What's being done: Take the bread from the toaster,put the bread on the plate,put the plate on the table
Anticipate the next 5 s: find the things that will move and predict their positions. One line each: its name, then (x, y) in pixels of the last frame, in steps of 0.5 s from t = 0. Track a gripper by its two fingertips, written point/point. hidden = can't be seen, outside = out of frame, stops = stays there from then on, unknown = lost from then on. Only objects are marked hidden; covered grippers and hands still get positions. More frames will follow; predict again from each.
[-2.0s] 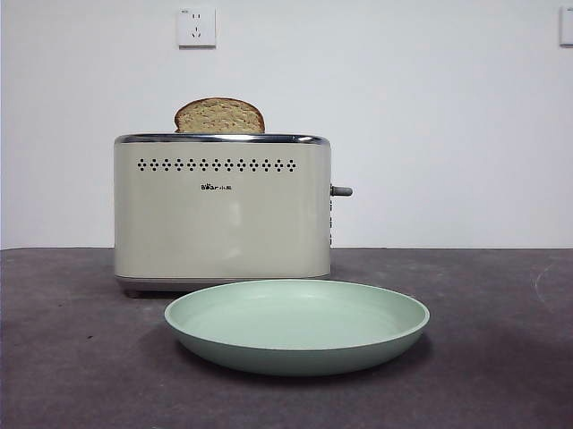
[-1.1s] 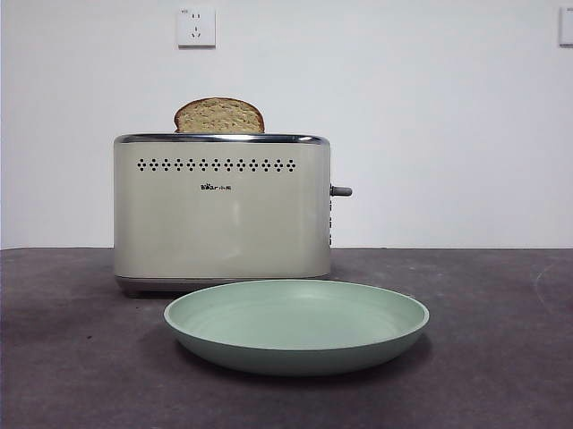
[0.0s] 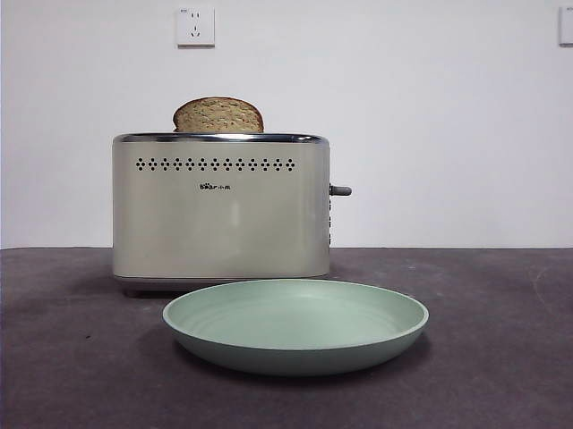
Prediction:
light slice of bread: (219, 152) (219, 152) (219, 152) (219, 152) (219, 119) (227, 26) (247, 4) (199, 4) (109, 4) hidden hidden
pale green plate: (296, 326) (296, 326) (296, 326) (296, 326) (296, 326) (299, 326) (306, 326) (311, 325) (311, 325) (310, 325) (299, 328)
left gripper: outside (207, 15)/(185, 25) (222, 74)/(204, 80) (227, 107)/(214, 108) (221, 122)/(216, 118) outside outside outside outside outside outside
right gripper: outside outside outside outside outside outside (480, 21)/(509, 48) (459, 79)/(493, 115) (436, 166)/(474, 195) (414, 275)/(459, 295) (386, 312)/(420, 322)

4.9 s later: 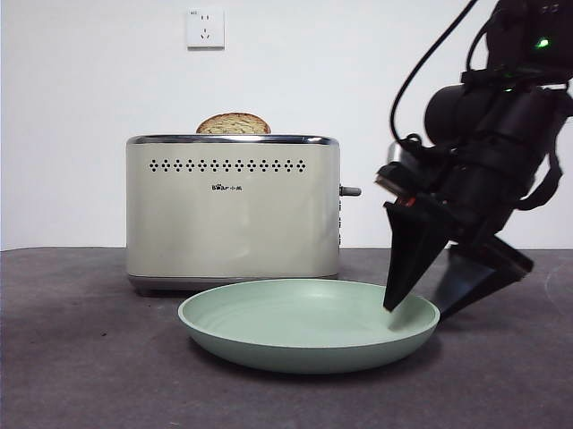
light slice of bread: hidden hidden (260, 43) (304, 67) (342, 116) (348, 148) (350, 166) (267, 242) (229, 316) (232, 327) (233, 329)
pale green plate: (309, 325) (283, 316) (290, 226) (317, 161) (338, 149) (344, 165) (353, 175) (263, 252) (222, 323) (224, 333) (227, 337)
left gripper: outside outside outside (305, 18)/(285, 43) (305, 73)/(284, 95) (321, 97)/(265, 150) outside outside outside outside outside
right gripper: (388, 309)/(433, 324) (384, 302)/(395, 303) (391, 219)/(403, 220) (421, 158)/(431, 159) (443, 139)/(452, 141) (446, 142)/(456, 145) (451, 161)/(462, 163) (374, 238)/(385, 240) (335, 303)/(346, 305) (333, 310)/(350, 316) (325, 276)/(368, 301)

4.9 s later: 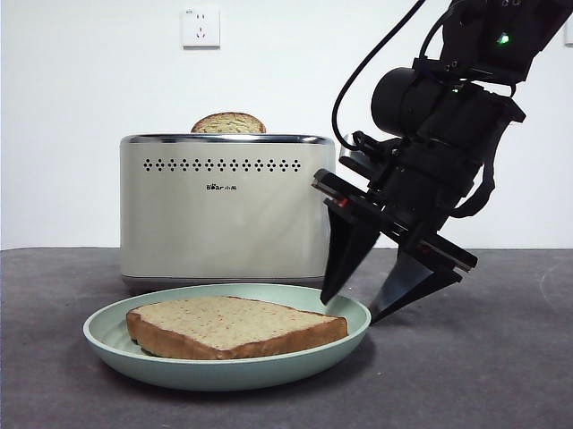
right gripper: (323, 303)/(365, 326) (333, 170)/(377, 200) (341, 64)/(387, 100) outside outside outside outside outside outside outside outside

